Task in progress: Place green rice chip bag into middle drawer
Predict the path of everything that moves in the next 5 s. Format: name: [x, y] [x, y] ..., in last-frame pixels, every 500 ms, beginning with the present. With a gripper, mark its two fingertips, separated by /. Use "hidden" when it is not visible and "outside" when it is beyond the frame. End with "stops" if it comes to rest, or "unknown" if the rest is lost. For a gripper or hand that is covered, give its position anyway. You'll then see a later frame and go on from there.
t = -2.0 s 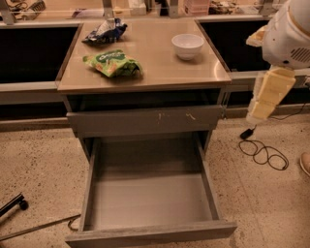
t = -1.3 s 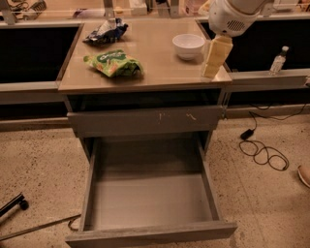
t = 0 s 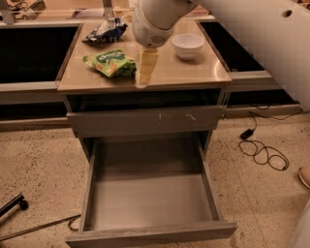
green rice chip bag: [114, 64] [114, 64] [114, 64] [114, 64] [114, 64] [114, 64] [113, 63] [111, 62] [115, 69] [120, 78] [122, 87]
robot gripper: [141, 86]/[124, 17] [124, 86]/[105, 19] [122, 87]/[104, 22] [121, 86]/[104, 26] [124, 85]/[108, 31] [127, 84]/[112, 37] [123, 76]/[114, 47] [121, 70]/[116, 57] [126, 72]/[122, 62] [132, 78]/[128, 70] [135, 89]/[131, 80]

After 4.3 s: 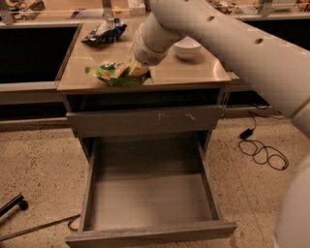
green rice chip bag: [119, 75] [121, 84] [121, 81] [126, 83] [128, 114] [128, 139] [129, 151] [131, 164] [134, 182] [135, 190] [136, 192]
robot gripper: [131, 75]/[127, 66] [134, 85]/[130, 77] [133, 80]/[130, 72] [138, 83]/[135, 75] [142, 115]/[138, 107] [143, 139]/[139, 132] [142, 151]/[139, 144] [144, 165]/[141, 159] [147, 185]/[144, 178] [147, 194]/[145, 187] [147, 197]/[146, 189]

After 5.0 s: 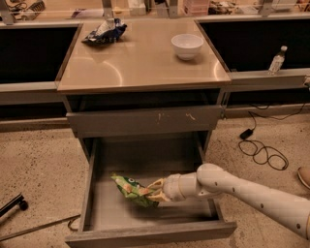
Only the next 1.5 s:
green rice chip bag: [136, 192] [135, 192] [135, 192] [134, 202]
robot gripper: [147, 197]/[146, 189] [147, 198]/[146, 189] [147, 199]/[147, 187] [150, 213]/[152, 174]

